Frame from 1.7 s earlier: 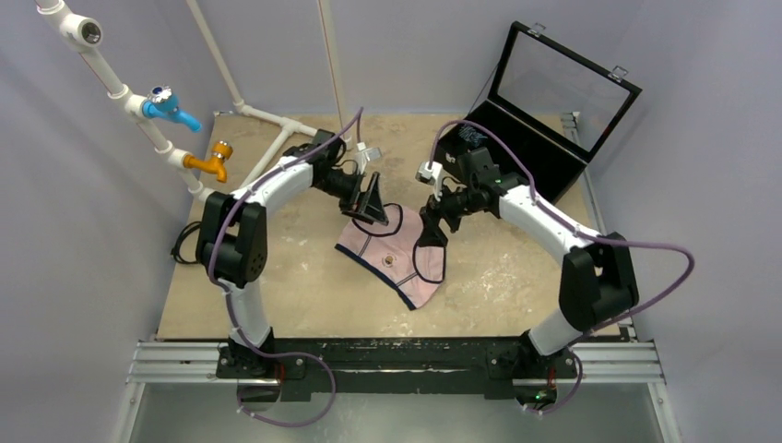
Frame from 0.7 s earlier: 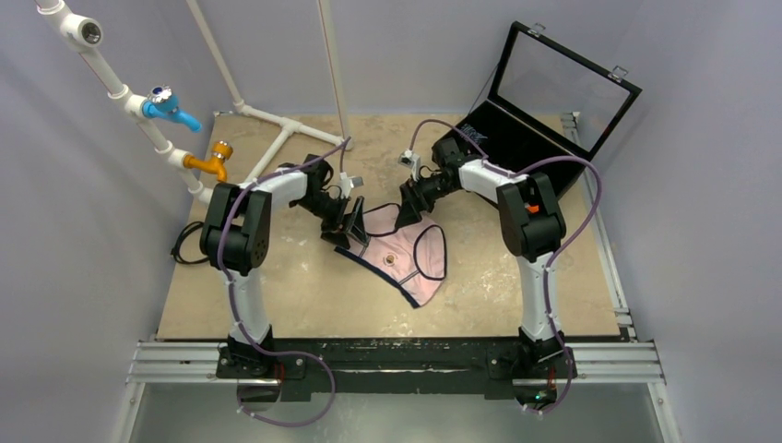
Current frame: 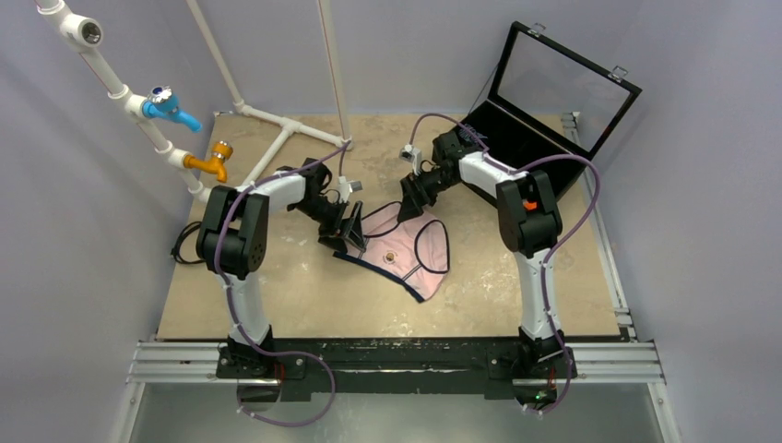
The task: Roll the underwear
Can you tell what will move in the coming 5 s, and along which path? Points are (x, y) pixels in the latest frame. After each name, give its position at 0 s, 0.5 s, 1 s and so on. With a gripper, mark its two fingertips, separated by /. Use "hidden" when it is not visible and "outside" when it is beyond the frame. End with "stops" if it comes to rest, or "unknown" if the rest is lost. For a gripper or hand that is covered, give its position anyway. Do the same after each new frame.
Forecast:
robot's left gripper: (348, 253)/(365, 251) (353, 240)/(368, 239) (385, 243)/(397, 264) (432, 271)/(438, 294) (438, 278)/(444, 294) (435, 274)/(443, 289) (433, 277)/(441, 291) (434, 282)/(439, 289) (437, 287)/(438, 289) (434, 271)/(435, 272) (439, 292)/(445, 303)
robot's right gripper: (398, 220)/(406, 211) (411, 224)/(418, 210) (442, 228)/(459, 212) (474, 209)/(496, 197) (480, 208)/(502, 197) stops

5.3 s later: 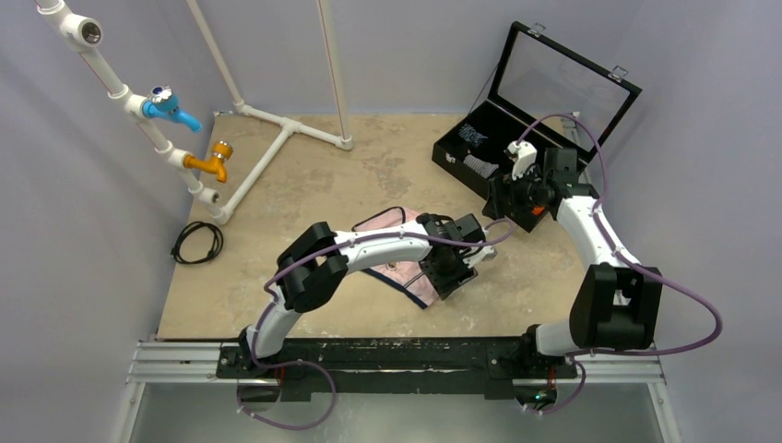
robot's left gripper: (437, 286)/(445, 298) (439, 284)/(446, 296) (440, 289)/(442, 293) (443, 294)/(443, 294) (438, 273)/(438, 273) (397, 234)/(397, 234) (380, 240)/(380, 240) (375, 240)/(375, 240) (368, 245)/(368, 245) (358, 248)/(369, 251) (359, 258)/(361, 259)
robot's right gripper: (482, 212)/(506, 202) (482, 213)/(506, 204) (482, 213)/(506, 204) (482, 214)/(505, 204) (482, 215)/(505, 206) (483, 215)/(506, 206) (478, 221)/(499, 211) stops

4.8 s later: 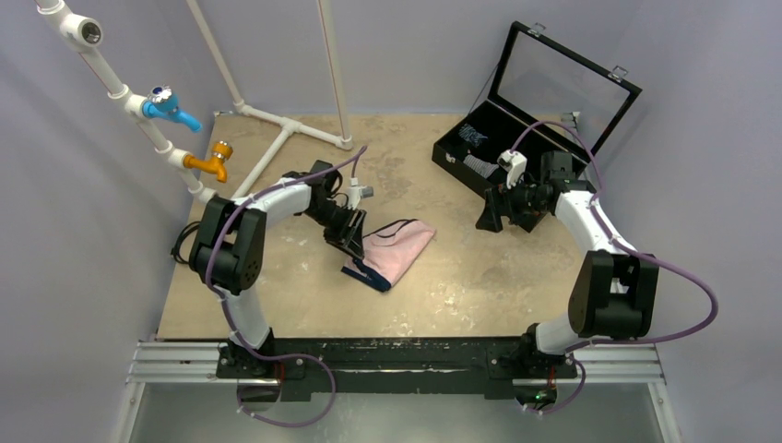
robot's left gripper: (356, 256)/(364, 258) (357, 263)/(357, 263) (355, 270)/(355, 270) (338, 275)/(344, 276) (338, 267)/(344, 271) (358, 273)/(363, 274) (354, 279)/(361, 278) (355, 278)/(361, 278) (357, 266)/(364, 267) (324, 239)/(337, 247) (303, 235)/(320, 243)
robot's right gripper: (476, 226)/(494, 215) (475, 225)/(494, 215) (474, 226)/(492, 215) (463, 226)/(479, 213) (407, 241)/(411, 226) (397, 251)/(399, 240) (392, 243)/(398, 233) (393, 238)/(399, 227) (405, 241)/(411, 224) (386, 283)/(387, 260) (381, 306)/(380, 285)

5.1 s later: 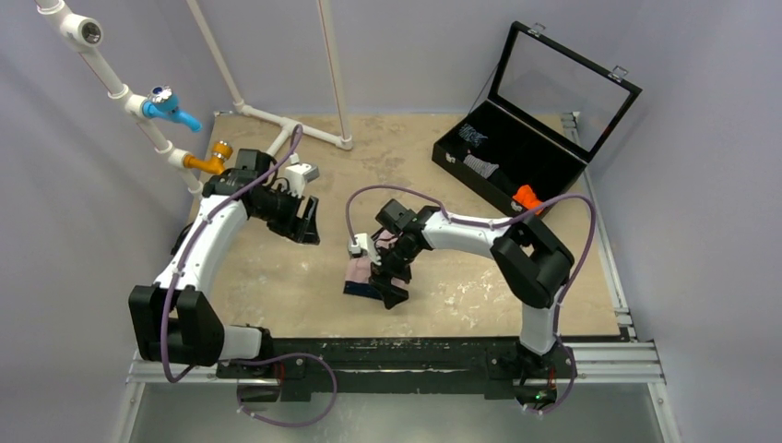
pink underwear with navy trim: (378, 263) (435, 259) (443, 264) (440, 264) (420, 264) (402, 263) (400, 263) (400, 263) (396, 263) (392, 260) (390, 257)
robot's left gripper: (302, 234)/(319, 242) (301, 235)/(318, 243) (301, 235)/(318, 243) (294, 232)/(312, 240) (265, 232)/(296, 242) (278, 235)/(306, 245) (283, 235)/(309, 243) (284, 235)/(309, 242) (286, 234)/(309, 244) (315, 243)/(331, 270) (355, 247)/(362, 280)
robot's right gripper: (387, 308)/(386, 285) (457, 291)/(461, 264) (414, 252)/(422, 227) (401, 262)/(408, 240) (365, 280)/(366, 256) (410, 283)/(413, 252) (427, 292)/(429, 268) (426, 293)/(428, 274) (423, 288)/(423, 288) (410, 271)/(410, 271) (409, 272)/(409, 272)

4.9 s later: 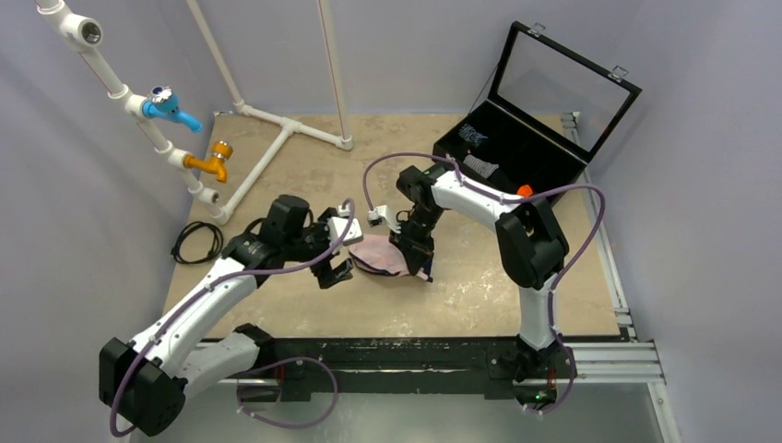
pink underwear with navy trim: (390, 257) (391, 257) (391, 257) (393, 261) (395, 264) (397, 270) (404, 271) (400, 266) stops
robot's left gripper: (343, 244)/(352, 276) (379, 256)/(382, 290) (388, 252)/(392, 278) (392, 271)/(392, 271) (396, 271)/(396, 271) (402, 279)/(402, 279) (412, 275)/(412, 275) (395, 267)/(395, 267) (391, 273)/(391, 273) (397, 272)/(397, 272) (397, 276)/(397, 276)
robot's right gripper: (411, 274)/(411, 274) (410, 271)/(410, 271) (410, 269)/(410, 269) (410, 274)/(411, 268) (423, 256)/(427, 241) (422, 256)/(427, 239) (431, 252)/(438, 238) (455, 244)/(465, 231) (453, 255)/(461, 239) (438, 267)/(442, 250) (434, 262)/(439, 246)

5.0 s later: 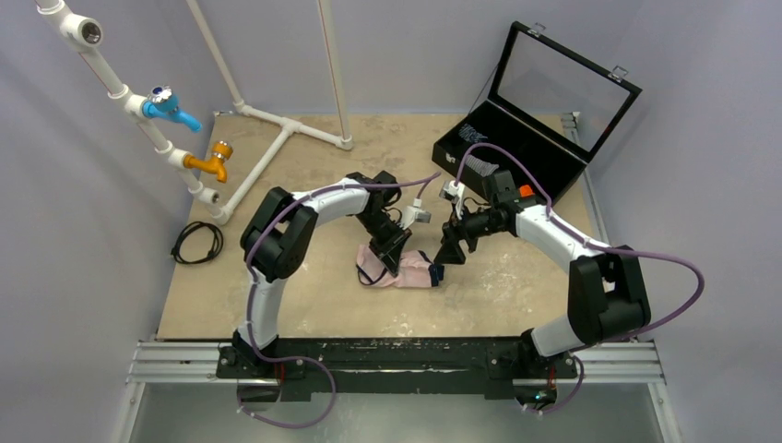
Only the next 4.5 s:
robot's left gripper: (397, 276)/(397, 276) (400, 269)/(400, 269) (401, 267)/(401, 267) (401, 266)/(402, 267) (397, 264)/(405, 267) (392, 253)/(402, 257) (385, 237)/(395, 241) (362, 230)/(372, 234) (367, 242)/(374, 246) (394, 252)/(402, 253)
robot's right gripper: (433, 262)/(439, 246) (430, 262)/(437, 248) (431, 262)/(440, 251) (432, 257)/(443, 247) (432, 256)/(444, 246) (428, 248)/(438, 236) (424, 254)/(429, 240) (414, 263)/(416, 252) stops

